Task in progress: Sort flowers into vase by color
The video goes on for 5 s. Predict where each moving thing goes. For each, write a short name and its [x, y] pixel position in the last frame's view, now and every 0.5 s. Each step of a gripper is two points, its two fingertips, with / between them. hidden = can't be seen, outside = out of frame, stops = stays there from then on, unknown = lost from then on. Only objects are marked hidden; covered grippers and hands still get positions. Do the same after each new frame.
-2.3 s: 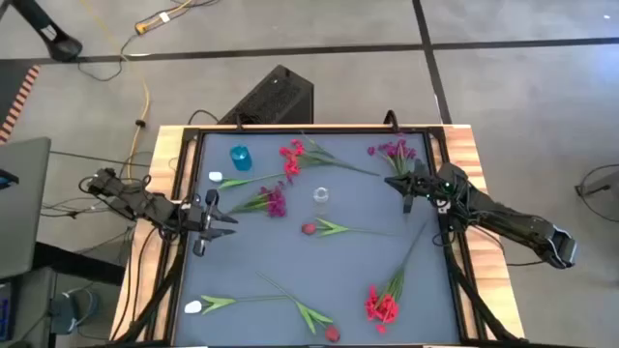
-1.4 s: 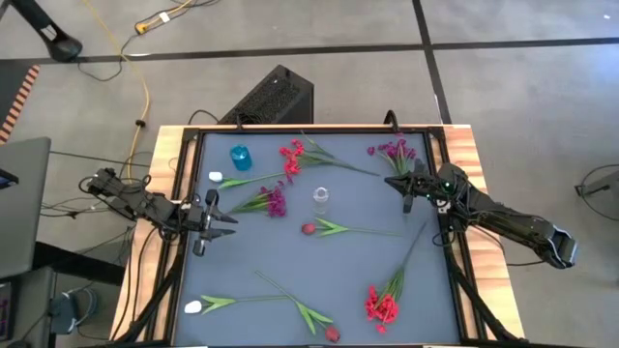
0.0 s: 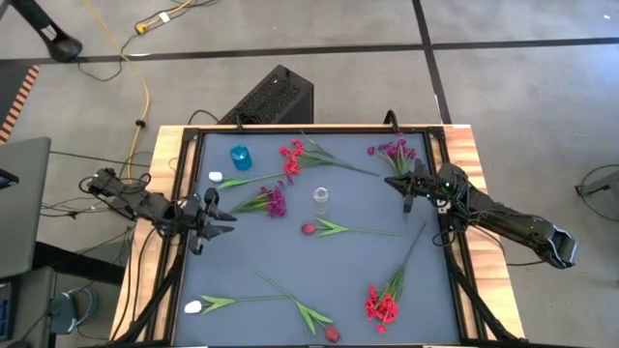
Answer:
purple flower bunch: [396, 167] [396, 167] [396, 167] [396, 167] [396, 167] [393, 164] [386, 147] [363, 109] [328, 109] [298, 112] [269, 114]
robot's left gripper: [236, 221]/[233, 229] [236, 204]/[236, 210] [250, 193]/[251, 199] [262, 189]/[263, 196] [262, 190]/[264, 196] [262, 191]/[264, 197] [262, 191]/[264, 197] [261, 192]/[263, 198] [258, 196]/[260, 202] stops
robot's right gripper: [385, 181]/[385, 180] [387, 170]/[388, 169] [392, 171]/[397, 168] [395, 184]/[405, 181] [397, 186]/[407, 182] [401, 186]/[403, 185] [395, 168]/[397, 168] [363, 126]/[364, 125] [318, 124]/[319, 123] [266, 124]/[267, 122] [244, 127]/[245, 125]

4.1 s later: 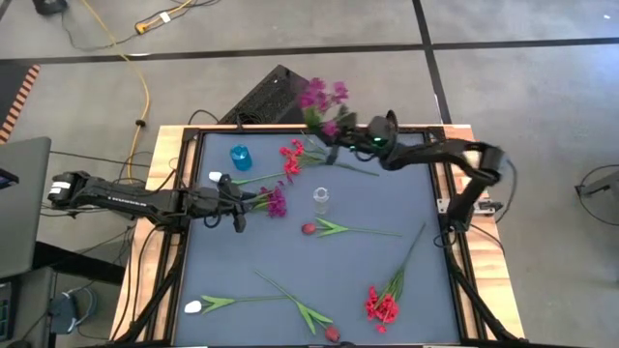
purple flower bunch: [321, 111] [292, 113] [263, 114] [240, 115] [242, 114] [241, 116] [240, 121] stops
robot's left gripper: [257, 197]/[259, 202] [258, 200]/[260, 206] [258, 201]/[260, 207] [258, 201]/[260, 207] [259, 201]/[260, 207] [258, 201]/[261, 207] [258, 201]/[260, 207] [259, 203]/[260, 209] [258, 206]/[259, 212] [258, 211]/[259, 218] [244, 200]/[246, 207]
robot's right gripper: [306, 126]/[307, 125] [260, 123]/[260, 122] [241, 127]/[242, 126] [237, 128]/[238, 127] [238, 125]/[239, 124] [239, 127]/[240, 125] [237, 137]/[239, 133] [246, 145]/[250, 135] [274, 156]/[278, 143] [316, 154]/[320, 140] [354, 173]/[359, 155]

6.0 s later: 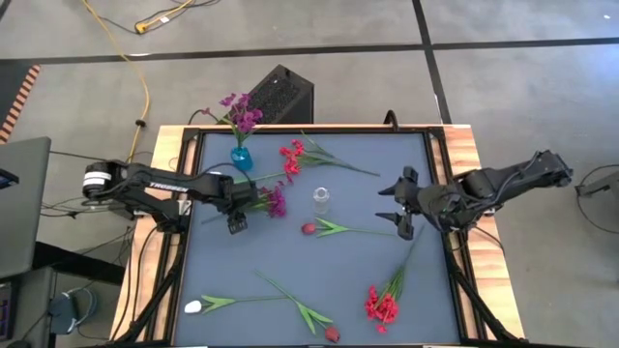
purple flower bunch: [256, 203] [261, 191] [265, 179] [269, 167] [240, 149] [211, 131] [209, 121] [218, 118] [227, 117] [228, 122] [228, 128]
robot's left gripper: [237, 205]/[241, 218] [245, 210]/[247, 216] [257, 207]/[257, 208] [264, 174]/[264, 174] [250, 151]/[250, 151] [225, 139]/[225, 139] [224, 130]/[224, 130] [227, 126]/[227, 126] [234, 129]/[234, 129] [230, 136]/[230, 136] [234, 141]/[234, 141]
robot's right gripper: [377, 214]/[379, 194] [376, 216]/[379, 196] [375, 216]/[378, 196] [369, 213]/[374, 194] [357, 218]/[360, 198] [359, 210]/[363, 191] [355, 205]/[358, 186] stops

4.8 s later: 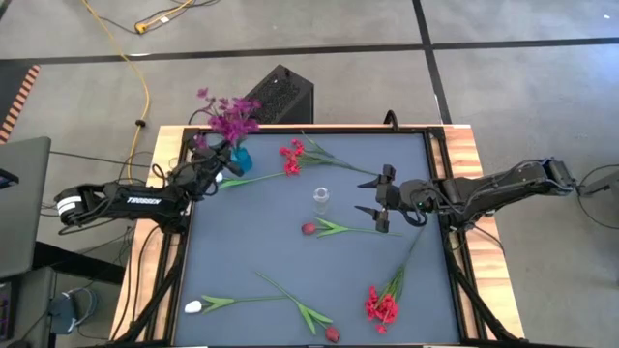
robot's left gripper: [233, 138]/[233, 138] [234, 142]/[236, 143] [231, 143]/[241, 148] [237, 148]/[249, 156] [227, 164]/[238, 172] [227, 188]/[234, 198] [245, 229]/[239, 244] [273, 258]/[269, 275] [291, 256]/[287, 272] [290, 240]/[288, 256] [291, 237]/[288, 253]
robot's right gripper: [355, 206]/[359, 186] [355, 206]/[358, 186] [355, 206]/[359, 186] [355, 206]/[359, 186] [356, 206]/[359, 187] [358, 211]/[360, 192] [363, 233]/[363, 215] [357, 243]/[358, 225] [353, 239]/[356, 222] [354, 235]/[356, 224] [354, 230]/[355, 229]

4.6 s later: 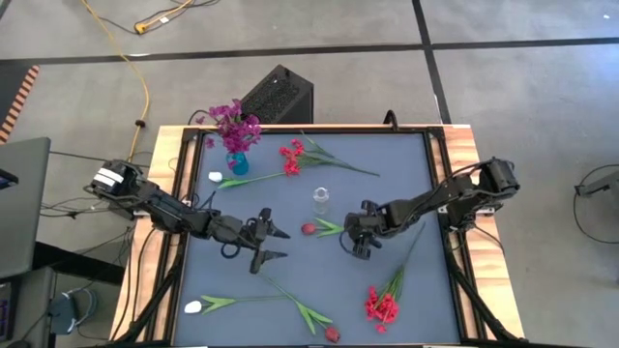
red tulip: [343, 229] [340, 227] [318, 221] [297, 214] [287, 211] [278, 207] [249, 183] [207, 158] [168, 133] [146, 115] [170, 117]
robot's left gripper: [290, 239]/[288, 255] [291, 236]/[289, 252] [296, 218]/[294, 235] [304, 215]/[302, 234] [307, 212]/[306, 229] [302, 212]/[302, 212] [270, 182]/[270, 182] [227, 154]/[227, 154] [205, 140]/[205, 140] [175, 118]/[175, 118] [188, 118]/[189, 118]
robot's right gripper: [355, 234]/[356, 226] [353, 227]/[353, 227] [322, 226]/[322, 226] [299, 218]/[299, 218] [297, 213]/[296, 213] [297, 214]/[296, 210] [312, 226]/[309, 211] [329, 232]/[326, 219] [332, 231]/[329, 219] [332, 230]/[329, 217] [330, 223]/[328, 211]

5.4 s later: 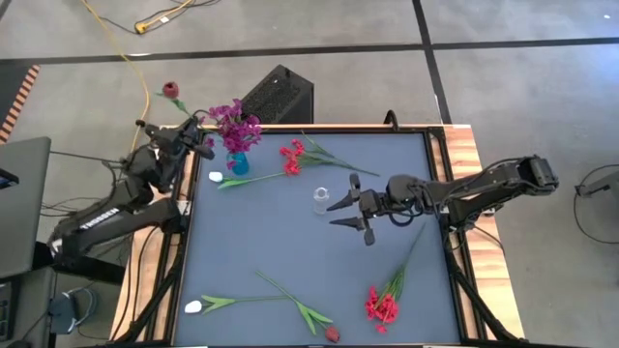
red tulip: [192, 115] [186, 102] [186, 107] [186, 109] [190, 111] [198, 113] [206, 115] [217, 120] [227, 125] [230, 128] [229, 131]
robot's left gripper: [196, 116]/[196, 116] [195, 110]/[195, 110] [200, 118]/[200, 118] [204, 124]/[204, 124] [212, 129]/[212, 129] [217, 128]/[217, 128] [219, 125]/[219, 125] [226, 136]/[226, 136] [235, 142]/[235, 142] [234, 148]/[234, 148] [232, 149]/[236, 152]

